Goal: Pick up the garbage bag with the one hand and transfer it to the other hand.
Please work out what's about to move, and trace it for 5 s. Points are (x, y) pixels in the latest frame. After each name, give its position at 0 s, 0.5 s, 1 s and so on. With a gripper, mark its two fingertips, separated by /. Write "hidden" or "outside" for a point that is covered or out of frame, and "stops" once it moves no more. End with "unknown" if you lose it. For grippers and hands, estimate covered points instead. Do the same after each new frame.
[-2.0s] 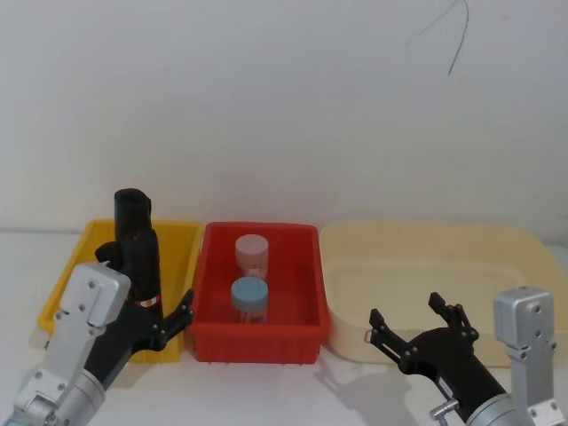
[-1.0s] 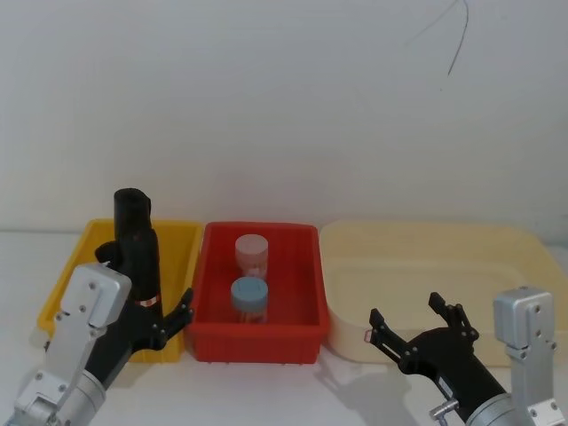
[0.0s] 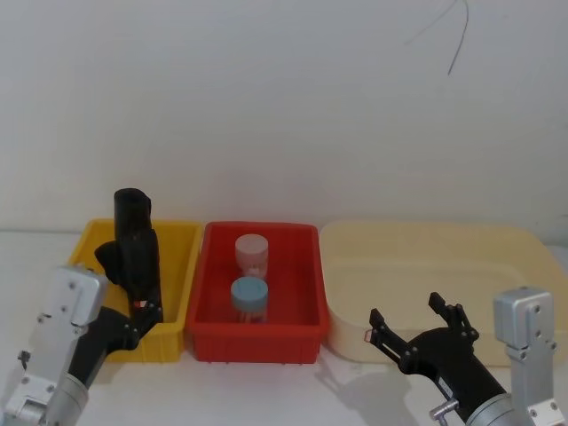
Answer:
black garbage bag roll: (139, 274) (139, 274) (139, 274) (139, 274) (142, 270) (161, 256) (203, 228) (270, 207) (347, 211) (364, 220) (370, 224)
robot's left gripper: (96, 274)/(157, 295) (98, 269)/(158, 288) (110, 257)/(168, 274) (123, 250)/(164, 262) (130, 249)/(158, 256) (154, 225)/(179, 234) (203, 197)/(228, 209) (275, 174)/(299, 190) (354, 179)/(377, 197) (376, 190)/(398, 208) (374, 192)/(396, 209)

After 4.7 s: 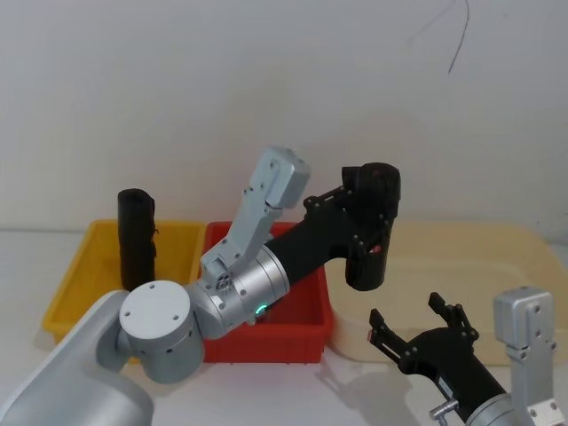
black garbage bag roll: (370, 224) (370, 224) (369, 225) (369, 225) (369, 225) (368, 225) (381, 223) (412, 221) (477, 252) (499, 272) (499, 275)
robot's left gripper: (375, 191)/(397, 208) (374, 192)/(396, 209) (373, 193)/(395, 209) (373, 192)/(395, 209) (373, 192)/(395, 209) (373, 192)/(395, 209) (368, 188)/(401, 213) (360, 183)/(408, 220) (360, 183)/(408, 220) (359, 184)/(407, 220) (320, 176)/(372, 208)
robot's right gripper: (373, 313)/(429, 296) (368, 300)/(425, 280) (353, 277)/(410, 254) (341, 264)/(395, 240) (331, 250)/(380, 230) (336, 241)/(366, 229) (341, 239)/(371, 227) (383, 237)/(413, 229) (459, 228)/(491, 221) (504, 213)/(560, 196) (481, 169)/(538, 144)

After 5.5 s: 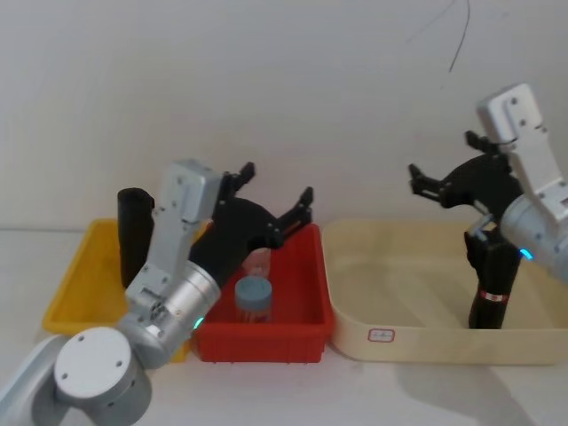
robot's left gripper: (254, 168)/(310, 194) (177, 166)/(241, 188) (137, 171)/(204, 189) (125, 173)/(193, 190) (121, 174)/(190, 191) stops
robot's right gripper: (408, 169)/(460, 136) (341, 204)/(389, 171) (290, 230)/(337, 198) (247, 258)/(293, 225) (229, 284)/(272, 250) (233, 292)/(276, 260) (230, 297)/(272, 266) (231, 302)/(272, 272) (232, 303)/(273, 274) (231, 305)/(272, 277) (238, 301)/(264, 283)

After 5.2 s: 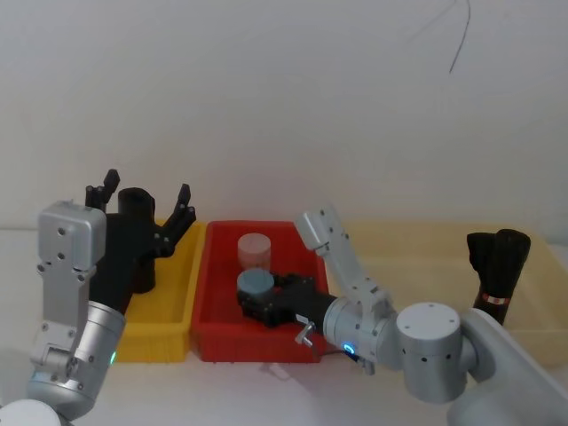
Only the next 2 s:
toothpick jar with blue lid: (255, 296) (266, 250) (328, 215) (370, 261) (396, 289)
robot's right gripper: (239, 295)/(265, 277) (252, 243)/(280, 226) (313, 208)/(343, 193) (355, 241)/(386, 225) (365, 251)/(411, 227)

